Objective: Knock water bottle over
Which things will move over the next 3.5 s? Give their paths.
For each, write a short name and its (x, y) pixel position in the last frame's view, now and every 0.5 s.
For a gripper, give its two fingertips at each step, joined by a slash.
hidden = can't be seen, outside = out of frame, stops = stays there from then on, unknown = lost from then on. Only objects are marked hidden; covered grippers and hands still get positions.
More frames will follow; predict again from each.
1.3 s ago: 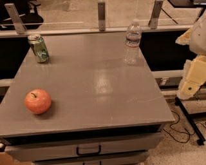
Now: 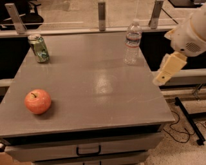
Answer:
clear plastic water bottle: (132, 44) (132, 44) (132, 44) (130, 44) (122, 44) (108, 53) (95, 62) (96, 63)
robot gripper: (156, 82)/(165, 36) (140, 78)/(153, 37) (131, 74)/(147, 40) (127, 71)/(143, 39) (116, 70)/(131, 38) (112, 69)/(125, 36) (107, 67)/(120, 34) (123, 59)/(132, 20)

